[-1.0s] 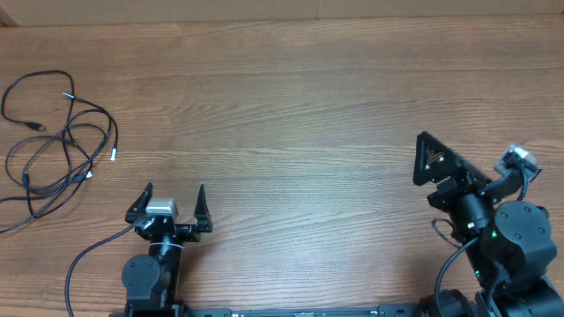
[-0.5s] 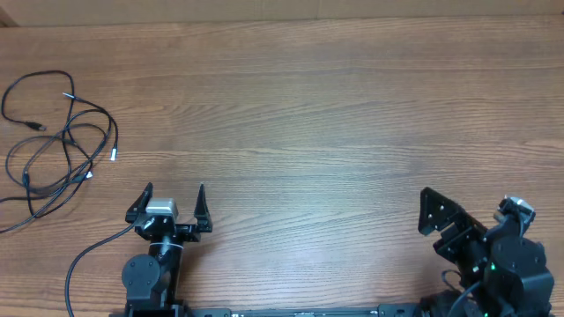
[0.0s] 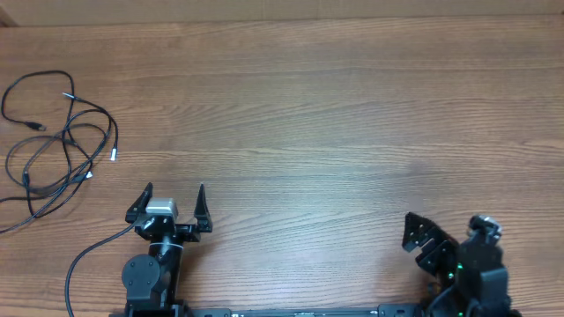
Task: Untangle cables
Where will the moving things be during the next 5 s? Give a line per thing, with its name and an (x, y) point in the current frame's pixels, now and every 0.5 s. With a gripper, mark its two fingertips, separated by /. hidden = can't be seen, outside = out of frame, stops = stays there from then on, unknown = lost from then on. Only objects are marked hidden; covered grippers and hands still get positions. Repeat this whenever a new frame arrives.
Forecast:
robot's right gripper: (413, 217)/(442, 242) (416, 193)/(437, 213) (441, 172)/(487, 162) (421, 169)/(467, 165) (414, 175)/(458, 178) stops

